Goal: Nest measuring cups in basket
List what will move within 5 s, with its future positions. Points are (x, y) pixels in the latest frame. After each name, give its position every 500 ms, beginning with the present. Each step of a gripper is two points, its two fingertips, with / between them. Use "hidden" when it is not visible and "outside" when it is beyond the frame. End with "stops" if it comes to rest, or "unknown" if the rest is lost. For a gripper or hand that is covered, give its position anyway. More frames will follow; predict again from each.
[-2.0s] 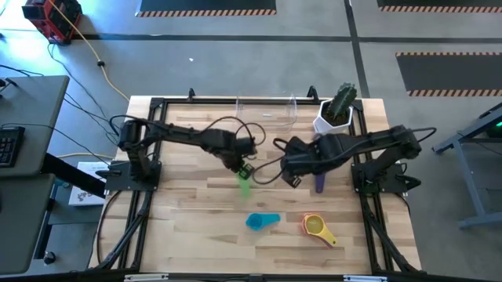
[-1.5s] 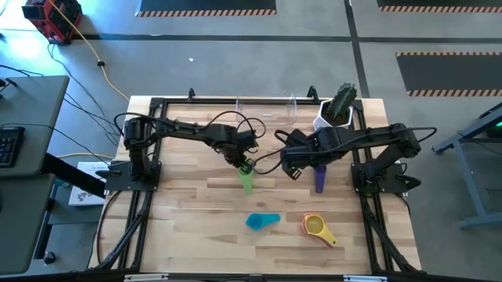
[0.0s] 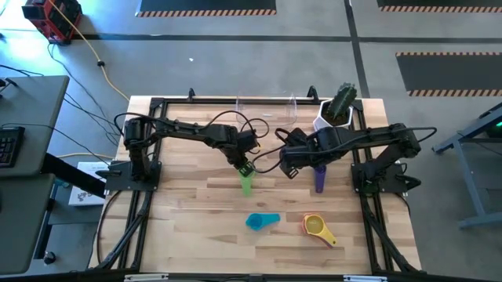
green measuring cup: (246, 180) (248, 180) (249, 178) (249, 177) (249, 177) (249, 177) (249, 178) (251, 180) (257, 175) (273, 180) (292, 189)
robot's left gripper: (242, 166)/(243, 166) (241, 165)/(243, 167) (232, 160)/(234, 162) (213, 147)/(215, 150) (196, 132)/(198, 135) (188, 129)/(190, 132) (187, 130)/(189, 133) (185, 130)/(187, 133) (185, 129)/(187, 132) (177, 129)/(179, 132) (172, 128)/(175, 131)
robot's right gripper: (295, 155)/(300, 151) (295, 156)/(299, 152) (281, 155)/(286, 151) (262, 146)/(269, 140) (252, 159)/(258, 153) (248, 167)/(254, 162) (247, 172)/(253, 167) (251, 172)/(251, 171) (253, 168)/(253, 168) (256, 148)/(256, 148) (285, 163)/(285, 163)

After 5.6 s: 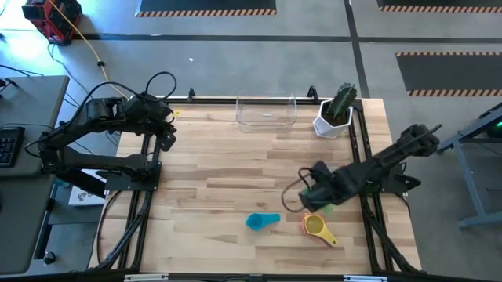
green measuring cup: (315, 199) (318, 221) (317, 226) stops
robot's left gripper: (174, 127)/(176, 130) (175, 126)/(178, 128) (178, 127)/(180, 129) (180, 127)/(183, 130) (180, 128)/(183, 130) (180, 128)/(183, 130) (180, 128)/(183, 130) (182, 131)/(184, 133) (209, 151)/(211, 154) (242, 180)/(243, 183) (251, 200)/(252, 204)
robot's right gripper: (317, 191)/(317, 191) (321, 215)/(321, 215) (320, 220)/(320, 220) (320, 219)/(322, 218) (321, 221)/(325, 219) (333, 219)/(337, 217) (333, 229)/(337, 228) (332, 230)/(337, 229) (330, 217)/(335, 216) (324, 209)/(329, 207) (322, 203)/(326, 201)

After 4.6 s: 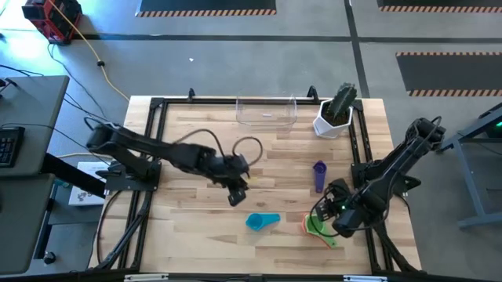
blue measuring cup: (260, 221) (260, 221) (260, 221) (260, 220) (261, 218) (269, 213) (278, 205) (276, 198) (275, 194) stops
robot's left gripper: (246, 184)/(248, 188) (252, 204)/(253, 207) (253, 211)/(254, 214) (254, 214)/(255, 217) (255, 214)/(255, 214) (264, 210)/(264, 210) (272, 203)/(272, 203) (267, 193)/(267, 193) (267, 188)/(267, 189) stops
robot's right gripper: (323, 207)/(328, 205) (322, 202)/(326, 201) (321, 202)/(326, 201) (322, 201)/(327, 200) (321, 200)/(326, 198) (309, 206)/(312, 203) (289, 216)/(289, 210) (282, 208)/(281, 201) (279, 204)/(277, 195) (275, 207)/(272, 199) (273, 203)/(272, 201)

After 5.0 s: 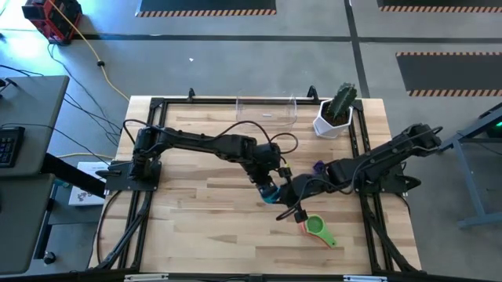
blue measuring cup: (276, 193) (280, 194) (285, 196) (305, 197) (317, 197) hidden hidden hidden (318, 231) stops
robot's right gripper: (273, 203)/(272, 201) (273, 201)/(273, 200) (279, 204)/(279, 204) (298, 196)/(298, 196) (312, 207)/(312, 207) (315, 223)/(315, 223) (311, 226)/(311, 226) (314, 236)/(314, 235) (313, 239)/(313, 237) stops

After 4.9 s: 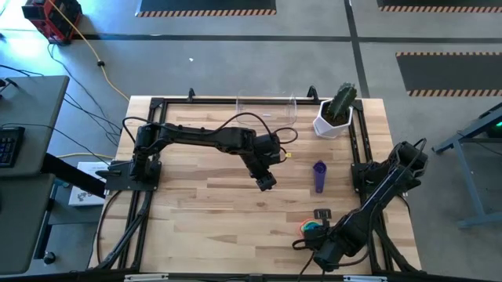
robot's left gripper: (269, 186)/(270, 189) (269, 187)/(270, 189) (264, 188)/(265, 191) (257, 189)/(258, 192) (233, 160)/(234, 164) (204, 152)/(206, 156) (197, 153)/(199, 157) stops
robot's right gripper: (315, 241)/(314, 239) (313, 240)/(313, 237) (313, 234)/(314, 229) (322, 204)/(324, 199) (327, 172)/(330, 168) (326, 159)/(330, 155) (324, 165)/(328, 162) (315, 167)/(320, 165) (312, 170)/(319, 167) (312, 172)/(317, 169) (314, 172)/(314, 172)

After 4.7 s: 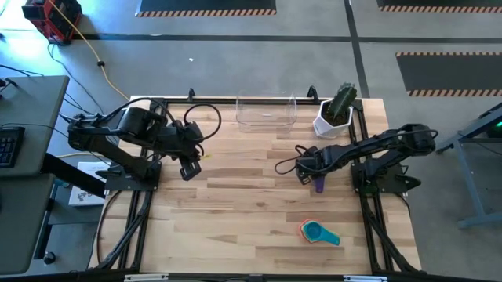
purple measuring cup: (319, 175) (321, 179) (319, 197) (321, 226) (319, 232) stops
robot's left gripper: (199, 153)/(201, 157) (199, 153)/(201, 157) (199, 153)/(201, 157) (199, 153)/(201, 157) (199, 153)/(201, 157) (199, 153)/(200, 157) (199, 155)/(200, 159) (200, 157)/(201, 161) (192, 160)/(192, 164) (183, 150)/(182, 154) (187, 160)/(186, 164)
robot's right gripper: (313, 172)/(316, 170) (313, 175)/(313, 175) (308, 195)/(308, 195) (320, 226)/(320, 226) (316, 239)/(316, 239) (316, 240)/(316, 238) (314, 239)/(314, 234) (302, 211)/(303, 207) (296, 186)/(298, 182) (294, 164)/(296, 161) (290, 160)/(293, 157)

